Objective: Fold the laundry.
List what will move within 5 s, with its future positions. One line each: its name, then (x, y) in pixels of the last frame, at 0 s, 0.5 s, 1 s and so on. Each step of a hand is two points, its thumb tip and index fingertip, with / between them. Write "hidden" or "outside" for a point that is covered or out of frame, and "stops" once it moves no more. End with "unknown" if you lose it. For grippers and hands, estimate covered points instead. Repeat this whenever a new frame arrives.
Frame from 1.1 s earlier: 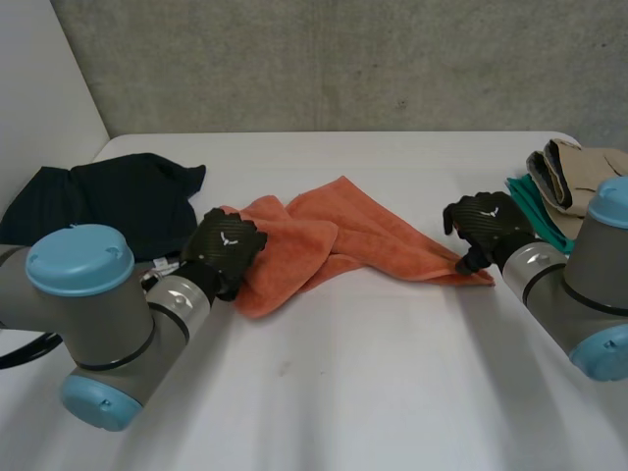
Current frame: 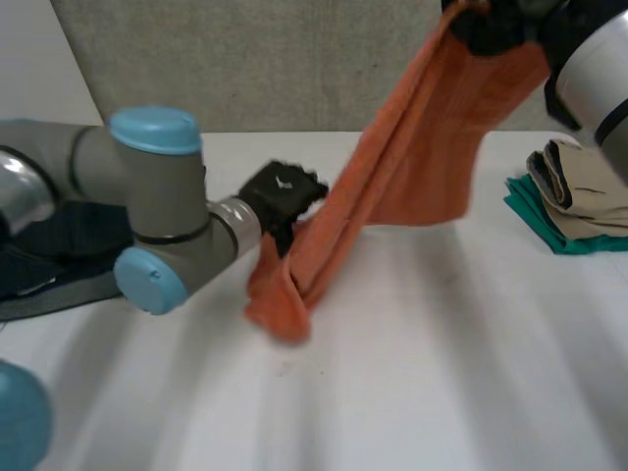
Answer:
orange towel: (402, 162) (403, 164) (404, 166) (383, 103) (357, 185) (349, 222) (359, 158) (369, 94) (383, 149) (358, 228) (358, 215)
left black-gloved robot hand: (284, 253)/(323, 193) (305, 257)/(334, 202) (326, 261)/(345, 210) (265, 12)/(274, 3) (270, 309)/(290, 245) outside outside outside (185, 132)/(192, 104) (188, 262)/(198, 236) (170, 181)/(181, 160)
right black-gloved robot hand: (458, 29)/(450, 10) (468, 27)/(460, 7) (477, 25)/(470, 5) outside (487, 225)/(474, 195) outside outside outside (543, 86)/(539, 56) (525, 256)/(509, 226) (530, 254)/(514, 220)

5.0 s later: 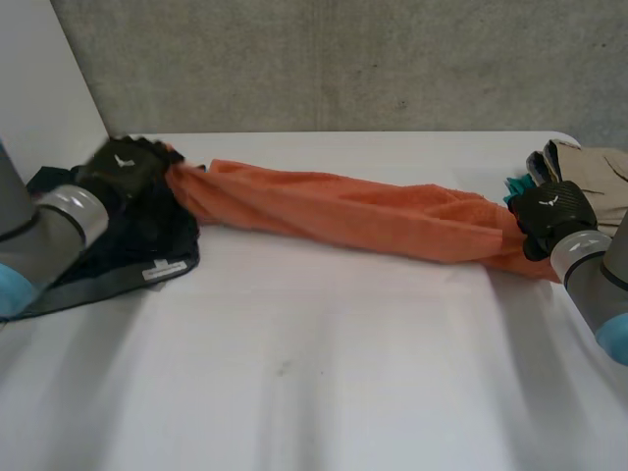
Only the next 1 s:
orange towel: (358, 215) (350, 221) (347, 222)
dark navy shorts: (96, 234) (84, 223) (70, 208)
left black-gloved robot hand: (170, 181)/(181, 160) (95, 202)/(108, 177) (75, 190)/(85, 172)

